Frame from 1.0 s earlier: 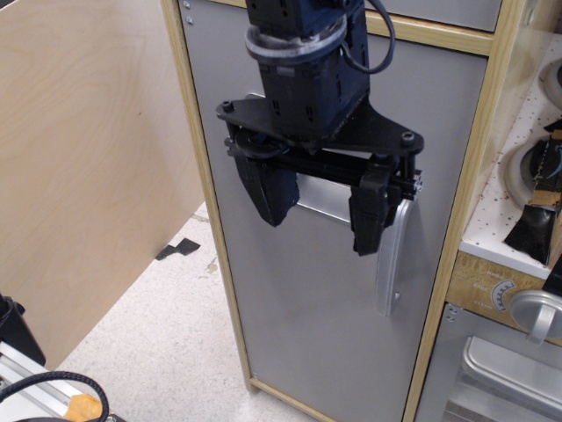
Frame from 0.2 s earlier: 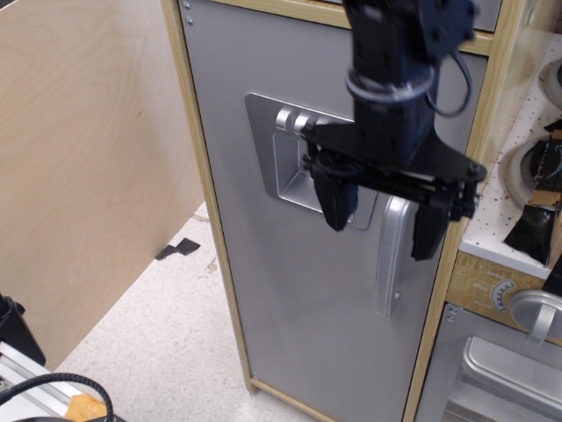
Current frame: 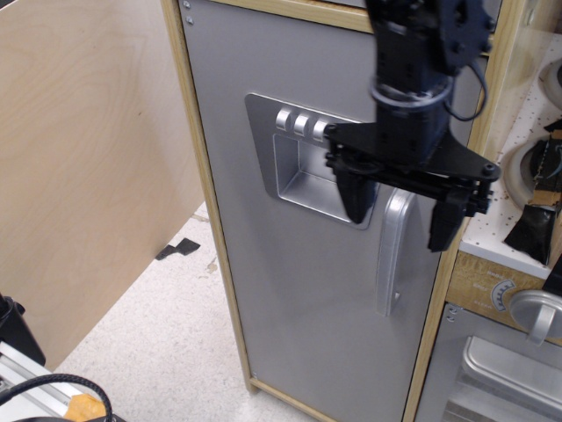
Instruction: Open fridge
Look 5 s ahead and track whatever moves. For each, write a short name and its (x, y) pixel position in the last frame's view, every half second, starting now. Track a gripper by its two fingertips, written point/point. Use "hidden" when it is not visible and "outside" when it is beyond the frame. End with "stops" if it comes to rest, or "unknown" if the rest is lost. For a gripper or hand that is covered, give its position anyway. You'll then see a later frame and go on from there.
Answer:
gray fridge door: (327, 207) (327, 207) (327, 207) (327, 207) (326, 208) (317, 216) (308, 225) (306, 226) (306, 226) (303, 228) (275, 239)
black robot gripper: (357, 222)/(436, 251) (366, 207)/(435, 232) (359, 224)/(421, 246) (365, 232)/(406, 247) (372, 237)/(398, 248) (358, 277)/(393, 290) (350, 323)/(412, 345) (396, 309)/(468, 345) (465, 271)/(524, 320) (438, 237)/(494, 282) (369, 260)/(429, 304)

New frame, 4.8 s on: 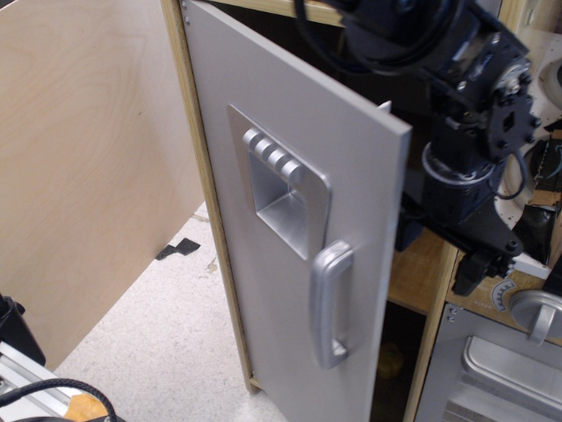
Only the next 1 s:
gray fridge door: (292, 234) (249, 248) (199, 262)
black robot gripper: (400, 251)/(459, 295) (322, 275)/(382, 319) (245, 273)/(299, 313)

